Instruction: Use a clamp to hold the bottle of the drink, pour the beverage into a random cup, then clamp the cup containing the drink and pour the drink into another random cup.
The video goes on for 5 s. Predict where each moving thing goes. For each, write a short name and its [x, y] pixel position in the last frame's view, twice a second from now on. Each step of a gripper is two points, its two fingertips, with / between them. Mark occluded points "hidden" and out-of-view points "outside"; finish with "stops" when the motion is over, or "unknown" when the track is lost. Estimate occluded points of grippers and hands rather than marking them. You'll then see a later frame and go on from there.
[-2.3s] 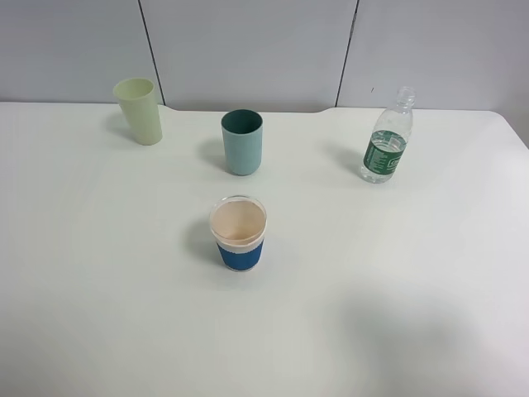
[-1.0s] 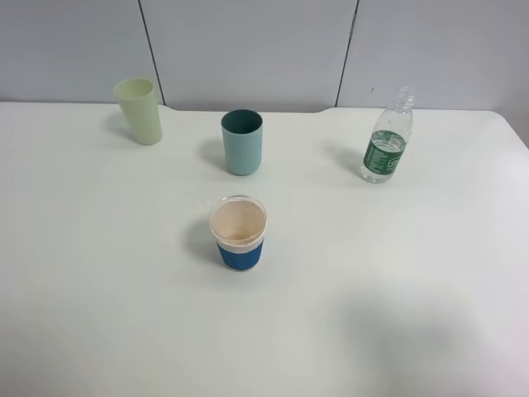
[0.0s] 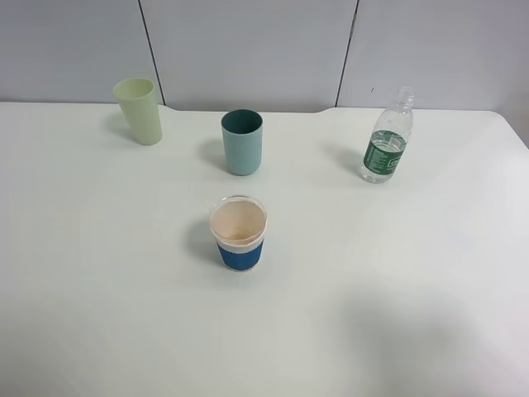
right gripper: outside outside outside outside [508, 124]/[512, 114] [473, 138]/[476, 127] [410, 163]/[413, 151] [380, 176]/[395, 157] [375, 171]/[397, 153] [370, 165]/[400, 149] [370, 159]/[402, 148]

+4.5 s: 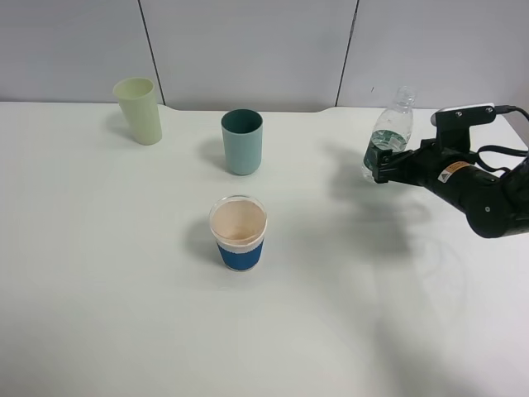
clear bottle with green label: [388, 139] [391, 138] [394, 137] [397, 139] [391, 115] [376, 74] [356, 60] [337, 57] [313, 61] [286, 69] [284, 76]
right gripper: [369, 165]/[400, 149] [370, 158]/[402, 148] [372, 153]/[404, 147] [375, 154]/[406, 148] [369, 133]/[401, 125] [355, 96]/[387, 87] [339, 80]/[368, 67] [324, 80]/[351, 61] [306, 84]/[331, 62] [287, 91]/[308, 66] [290, 96]/[305, 68]

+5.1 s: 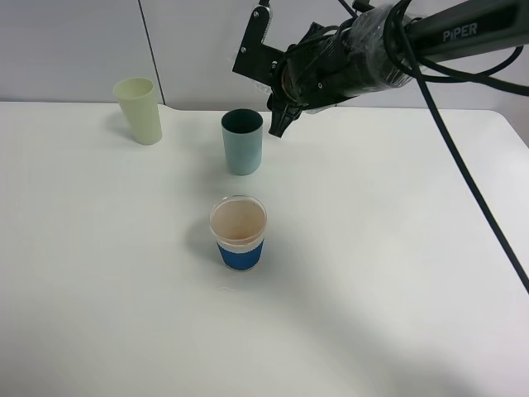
clear bottle with green label: [284, 78] [290, 75] [294, 74] [296, 72] [298, 71] [299, 70] [299, 69] [300, 67] [301, 64] [301, 61] [301, 59]
right gripper: [292, 97]/[306, 69] [299, 94]/[308, 63] [305, 90]/[309, 59] [309, 87]/[310, 56] [312, 85]/[309, 53] [314, 83]/[309, 52] [315, 81]/[308, 51] [316, 78]/[308, 48] [318, 73]/[306, 44] [318, 70]/[304, 41] [319, 66]/[303, 39]

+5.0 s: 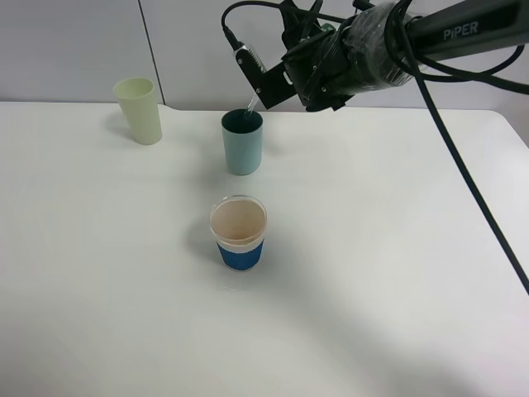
clear bottle with green label: [301, 59] [297, 60] [294, 63] [296, 63] [305, 60] [305, 51] [326, 45] [374, 60] [367, 92] [365, 119] [363, 131]
right gripper: [319, 66]/[303, 39] [316, 66]/[298, 40] [314, 67]/[294, 43] [309, 71]/[300, 50] [300, 78]/[322, 62] [290, 68]/[323, 58] [304, 63]/[341, 56] [348, 81]/[388, 75] [347, 113]/[382, 103] [345, 135]/[379, 128] [341, 144]/[380, 139]

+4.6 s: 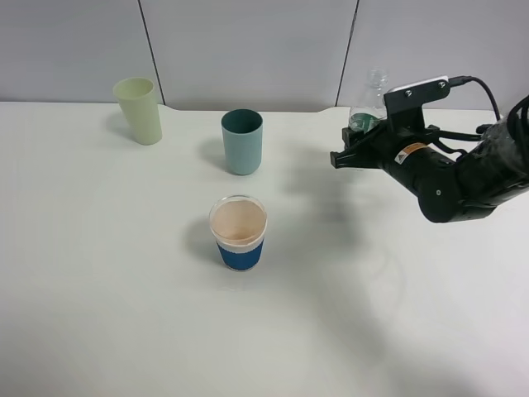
clear bottle with green label: [365, 122] [363, 132] [361, 142] stops
right gripper: [345, 137]/[379, 131] [340, 145]/[380, 140] [335, 153]/[382, 150] [335, 131]/[395, 127] [361, 74]/[426, 69] [432, 8]/[487, 8] outside outside outside outside outside

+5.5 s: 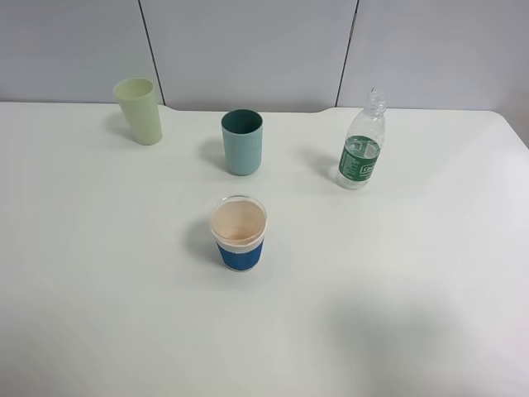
left gripper: outside outside outside outside outside outside outside [21, 219]/[16, 229] [118, 202]/[113, 212] [171, 182]/[166, 193] [185, 167]/[180, 177]

